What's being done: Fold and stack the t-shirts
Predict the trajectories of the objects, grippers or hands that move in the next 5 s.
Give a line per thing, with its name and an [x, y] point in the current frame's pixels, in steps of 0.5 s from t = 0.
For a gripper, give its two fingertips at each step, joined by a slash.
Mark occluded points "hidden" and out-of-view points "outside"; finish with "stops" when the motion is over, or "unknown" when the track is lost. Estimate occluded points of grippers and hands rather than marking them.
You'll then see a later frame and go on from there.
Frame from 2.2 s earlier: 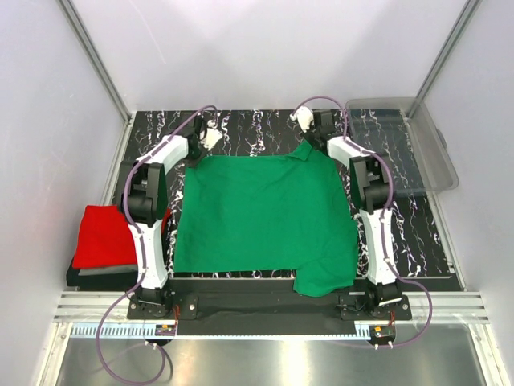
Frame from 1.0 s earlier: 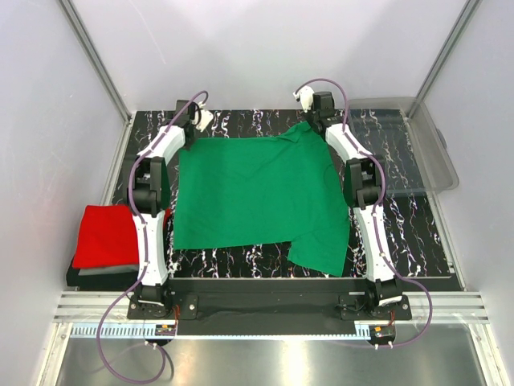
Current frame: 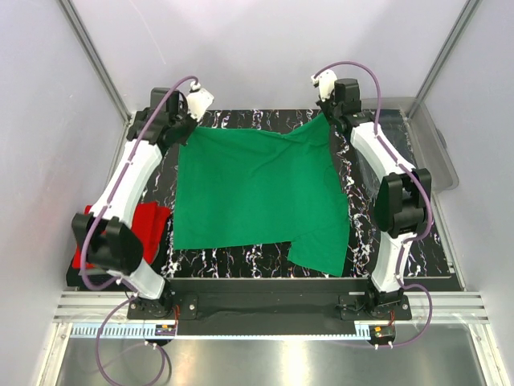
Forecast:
green t-shirt: [264, 191] [259, 187] [268, 172] [290, 155] [288, 198] [278, 232] [274, 224] [271, 210] [269, 199] [269, 195] [268, 193]
robot's left gripper: [187, 130]/[187, 130] [183, 109]/[183, 109] [174, 102]/[174, 102] [131, 133]/[131, 133] [120, 141]/[120, 141] [175, 176]/[175, 176] [184, 167]/[184, 167] [183, 153]/[183, 153] [183, 145]/[183, 145] [181, 140]/[181, 140] [183, 141]/[183, 141]
robot's right gripper: [332, 111]/[332, 111] [333, 115]/[333, 115] [357, 74]/[357, 74] [416, 82]/[416, 82] [451, 78]/[451, 78] [339, 122]/[339, 122] [316, 131]/[316, 131] [315, 114]/[315, 114] [315, 113]/[315, 113] [318, 111]/[318, 111] [320, 117]/[320, 117]

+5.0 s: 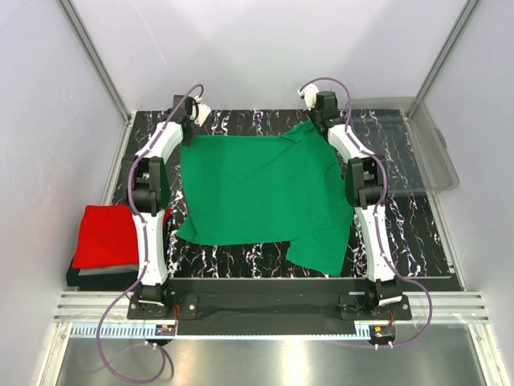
green t-shirt: [268, 193] [268, 192] [268, 198] [269, 203] [269, 206] stops
robot's left gripper: [183, 142]/[183, 142] [182, 145]/[182, 145] [175, 149]/[175, 149] [176, 168]/[176, 168] [176, 180]/[176, 180] [176, 181]/[176, 181] [176, 179]/[176, 179] [175, 181]/[175, 181] [174, 184]/[176, 186] [178, 169]/[179, 170] [192, 187]/[192, 187]
robot's right gripper: [321, 118]/[321, 118] [329, 114]/[329, 114] [335, 133]/[335, 133] [338, 148]/[338, 148] [335, 164]/[335, 164] [334, 162]/[334, 162] [333, 160]/[333, 160] [333, 161]/[333, 161] [332, 164]/[332, 164] [329, 165]/[329, 165] [327, 164]/[327, 164]

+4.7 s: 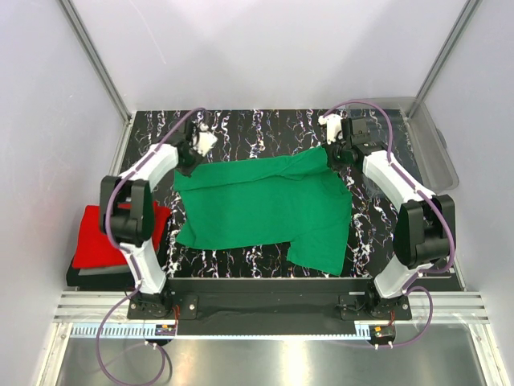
robot's left gripper: [187, 174]/[187, 174] [192, 187]/[192, 187] stops
robot's right gripper: [329, 165]/[329, 165] [327, 165]/[327, 165] [318, 144]/[326, 141] [310, 176]/[315, 172] [301, 183]/[306, 179] [299, 176]/[303, 172] [298, 176]/[303, 172] [297, 175]/[302, 171] [297, 178]/[301, 175] [300, 176]/[300, 176] [296, 169]/[296, 169]

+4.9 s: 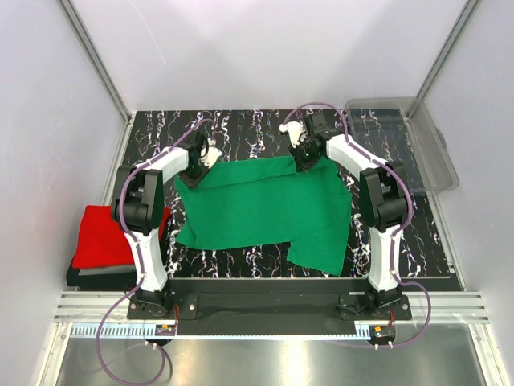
robot's left gripper: [192, 189]/[192, 189] [192, 189]/[192, 189] [192, 189]/[192, 189] [192, 188]/[192, 188] [190, 188]/[190, 188] [188, 188]/[188, 188] [188, 187]/[188, 187] [188, 186]/[188, 186] [188, 186]/[188, 186] [188, 186]/[188, 186] [188, 172]/[188, 172]
robot's right gripper: [298, 171]/[298, 171] [294, 180]/[294, 180] [294, 183]/[294, 183] [301, 157]/[308, 152] [325, 158]/[332, 154] [326, 156]/[333, 152] [327, 155]/[333, 152] [331, 153]/[337, 150] [331, 155]/[337, 152] [329, 165]/[335, 162] [336, 154]/[343, 151]

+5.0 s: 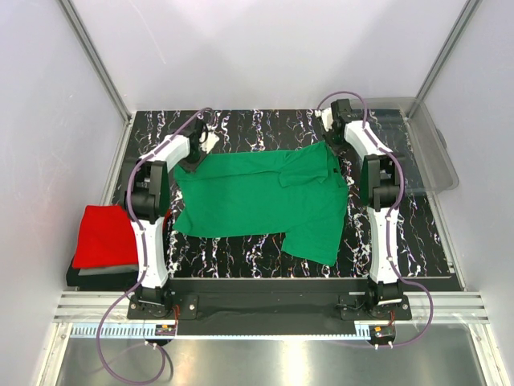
robot's left gripper: [188, 172]/[188, 172] [190, 161]/[190, 161] [188, 171]/[188, 171] [189, 173]/[189, 173] [189, 168]/[189, 168] [189, 157]/[189, 157] [190, 160]/[190, 160] [189, 164]/[189, 164] stops
robot's right gripper: [336, 154]/[343, 151] [339, 146]/[345, 142] [334, 140]/[341, 136] [330, 149]/[337, 145] [335, 146]/[341, 142] [334, 141]/[340, 137] [323, 142]/[325, 141] [321, 148]/[324, 147] [324, 147]/[326, 145] [323, 142]/[326, 140] [326, 142]/[326, 142]

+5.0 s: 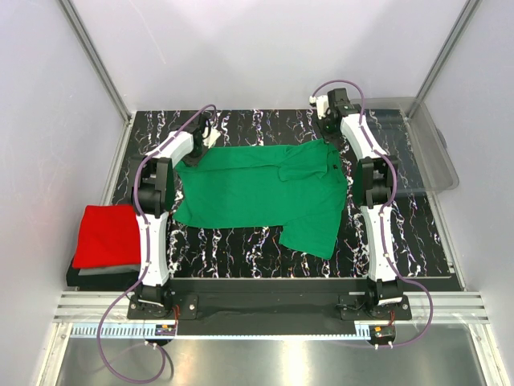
robot's right gripper: [326, 142]/[326, 142] [332, 146]/[332, 146] [333, 143]/[338, 141] [327, 171]/[328, 168] [321, 181]/[322, 177] [320, 178]/[321, 173] [320, 175]/[321, 171] [321, 175]/[321, 172] [321, 174]/[321, 174] [321, 169]/[321, 169] [322, 183]/[322, 182]

